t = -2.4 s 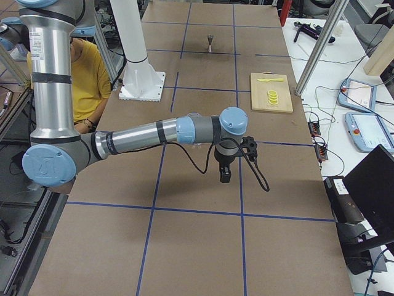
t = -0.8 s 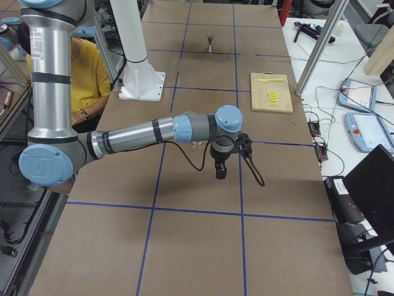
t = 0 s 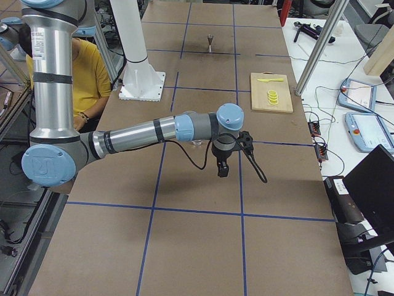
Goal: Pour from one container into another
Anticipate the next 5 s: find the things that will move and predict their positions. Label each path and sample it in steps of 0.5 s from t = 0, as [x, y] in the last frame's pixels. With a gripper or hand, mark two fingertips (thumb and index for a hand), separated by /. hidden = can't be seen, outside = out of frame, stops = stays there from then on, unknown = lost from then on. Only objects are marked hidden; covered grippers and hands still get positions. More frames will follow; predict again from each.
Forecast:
human hand on the right: [72, 122]/[70, 128] [73, 123]/[71, 129] [73, 124]/[71, 131] [74, 127]/[72, 133] [76, 131]/[74, 137] stops
robot's left gripper: outside/[225, 4] [228, 12]/[225, 16] [226, 23]/[224, 28] [224, 18]/[223, 23] [219, 24]/[218, 29] [212, 28]/[212, 33] [208, 32]/[208, 36] [206, 34]/[206, 39] [205, 37]/[206, 43] [205, 42]/[205, 48] [206, 43]/[206, 49]

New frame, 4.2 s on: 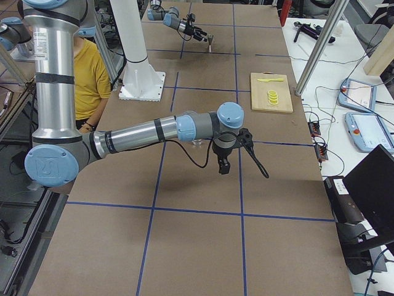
steel double-cone jigger: [210, 43] [210, 43] [210, 43] [210, 43] [210, 42] [211, 41] [211, 43] [212, 45] [212, 48] [212, 51] [212, 53]
robot's left gripper: [205, 39]/[206, 45] [205, 42]/[205, 48] [206, 43]/[207, 49] [209, 41]/[209, 48] [210, 44]/[210, 49] [212, 45]/[212, 47] [212, 44]/[212, 45] [213, 47]/[213, 48] [213, 52]/[212, 54] [213, 56]/[212, 58] [213, 57]/[213, 58]
robot's right gripper: [216, 153]/[221, 172] [216, 153]/[221, 172] [216, 153]/[221, 171] [216, 152]/[221, 171] [216, 152]/[222, 171] [217, 152]/[222, 171] [217, 152]/[222, 171] [216, 143]/[223, 160] [210, 121]/[215, 137] [204, 114]/[209, 128] [196, 114]/[198, 127]

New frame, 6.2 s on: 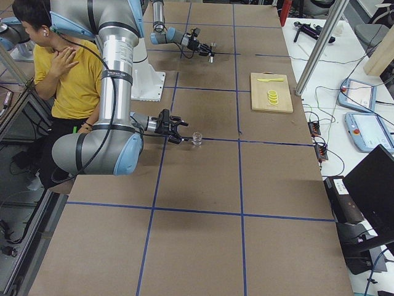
small clear glass cup: [197, 139] [197, 139] [197, 139] [197, 139] [197, 138] [198, 137] [201, 127] [204, 116] [206, 96] [207, 76] [208, 67]
steel double-cone jigger: [212, 53] [212, 53] [212, 53] [212, 53] [212, 53] [212, 53] [212, 53] [212, 53] [211, 55] [211, 57] [210, 63]
human hand on the left: [56, 52]/[70, 47] [59, 54]/[69, 51] [63, 56]/[69, 54] [64, 63]/[67, 63] [63, 75]/[66, 77] [62, 87]/[64, 91] [63, 113]/[65, 118] [63, 139]/[66, 143] [63, 149]/[64, 154] [63, 158]/[63, 164] [65, 163]/[65, 168]
human hand on the right: [76, 133]/[75, 139] [76, 133]/[75, 139] [76, 134]/[75, 140] [76, 134]/[75, 140] [76, 134]/[75, 140] [76, 134]/[75, 140] [75, 133]/[75, 140] [75, 134]/[74, 140] [68, 139]/[72, 148] [62, 145]/[69, 156] [59, 146]/[64, 159]
robot's left gripper: [213, 57]/[213, 59] [214, 57]/[213, 59] [214, 57]/[213, 59] [214, 57]/[213, 58] [214, 57]/[213, 58] [214, 57]/[213, 58] [214, 57]/[213, 58] [213, 57]/[213, 58] [213, 59]/[213, 60] [213, 61]/[212, 63] [213, 67]/[212, 69]
robot's right gripper: [189, 126]/[189, 140] [189, 128]/[189, 141] [191, 130]/[191, 143] [194, 130]/[195, 143] [198, 132]/[198, 144] [200, 132]/[200, 142] [203, 132]/[203, 139] [207, 115]/[208, 121] [209, 91]/[210, 96] [210, 73]/[211, 78] [208, 66]/[210, 71]

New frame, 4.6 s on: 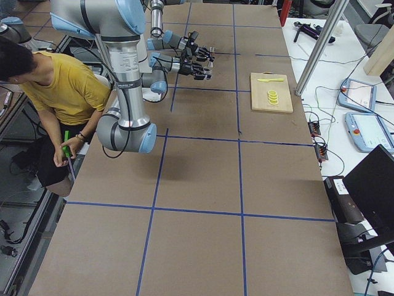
small clear glass cup: [207, 73] [208, 66] [209, 63] [211, 62] [212, 59] [212, 57] stops
steel double-cone jigger: [211, 57] [210, 63] [209, 67] [209, 70] stops
human hand on the left: [63, 160]/[63, 166] [66, 163]/[66, 169] [67, 160]/[68, 166] [67, 157]/[70, 162] [68, 156]/[71, 161] [68, 156]/[71, 162] [68, 156]/[70, 162] [68, 157]/[70, 162] [64, 169]/[63, 174] [62, 174]/[60, 179] [61, 175]/[59, 179]
human hand on the right: [61, 146]/[68, 157] [58, 147]/[63, 159] [57, 149]/[61, 161] stops
robot's left gripper: [213, 62]/[212, 64] [213, 68]/[212, 70] [212, 74]/[211, 76] stops
robot's right gripper: [210, 72]/[211, 77] [208, 66]/[210, 70] [210, 62]/[213, 65] [212, 62]/[215, 63] [213, 60]/[217, 61] [213, 59]/[217, 59] [212, 60]/[216, 59] [212, 60]/[216, 58] [212, 59]/[217, 56] [214, 59]/[218, 55] [214, 58]/[219, 54]

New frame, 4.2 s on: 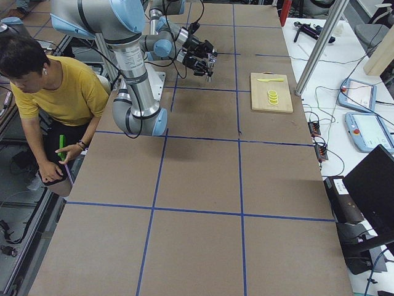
small clear glass cup: [212, 56] [213, 56] [214, 55] [215, 55] [215, 55] [215, 59] [213, 66] [212, 73] [211, 81] [210, 89] [209, 97]
steel double-cone jigger: [209, 72] [209, 72] [209, 72] [209, 72] [209, 72] [209, 69] [211, 65] [212, 60] [213, 52] [213, 42] [214, 31]
human hand on the left: [62, 173]/[61, 178] [61, 174]/[60, 179] [61, 175]/[59, 179] [61, 176]/[59, 180] [62, 177]/[60, 180] [63, 173]/[61, 176] [62, 165]/[61, 169] [60, 157]/[60, 161] [61, 151]/[61, 155] [65, 145]/[64, 151] [68, 140]/[66, 146]
robot's left gripper: [212, 76]/[210, 78] [211, 76]/[210, 78] [211, 77]/[210, 79] [211, 77]/[210, 79] [211, 77]/[210, 79] [211, 76]/[210, 78] [211, 75]/[210, 77] [213, 67]/[212, 68] [214, 58]/[213, 59] [215, 47]/[214, 48] [216, 34]/[215, 36]
robot's right gripper: [213, 59]/[217, 56] [214, 58]/[218, 55] [214, 58]/[219, 53] [215, 57]/[220, 53] [215, 57]/[220, 53] [215, 57]/[219, 54] [216, 55]/[219, 57] [214, 68]/[216, 71] [213, 83]/[214, 88] [212, 95]/[213, 101] [212, 99]/[213, 104]

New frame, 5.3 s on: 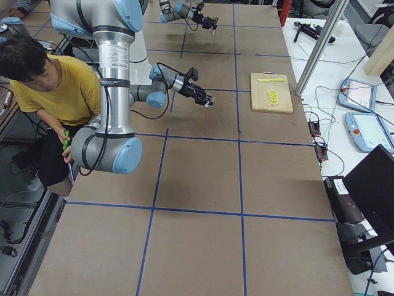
steel double-cone jigger: [214, 26] [213, 27] [213, 28] [213, 32] [213, 34] stops
human hand on the left: [70, 137]/[67, 143] [70, 138]/[67, 143] [70, 138]/[66, 144] [70, 138]/[66, 144] [68, 138]/[65, 143] [67, 137]/[64, 142] [67, 135]/[63, 141] [66, 132]/[63, 139] [66, 132]/[63, 139] [65, 133]/[62, 140] [63, 134]/[59, 141]
human hand on the right: [63, 154]/[66, 162] [62, 155]/[65, 162] [62, 155]/[64, 162] [62, 155]/[64, 162] [61, 155]/[63, 162] [61, 155]/[63, 162] [60, 155]/[62, 161] [60, 154]/[62, 160] [60, 154]/[62, 160] [58, 152]/[60, 159] [56, 149]/[59, 158]
robot's left gripper: [215, 31]/[214, 33] [214, 29]/[213, 31] [214, 33]/[213, 35] [214, 36]/[213, 37] [214, 39]/[214, 40] stops

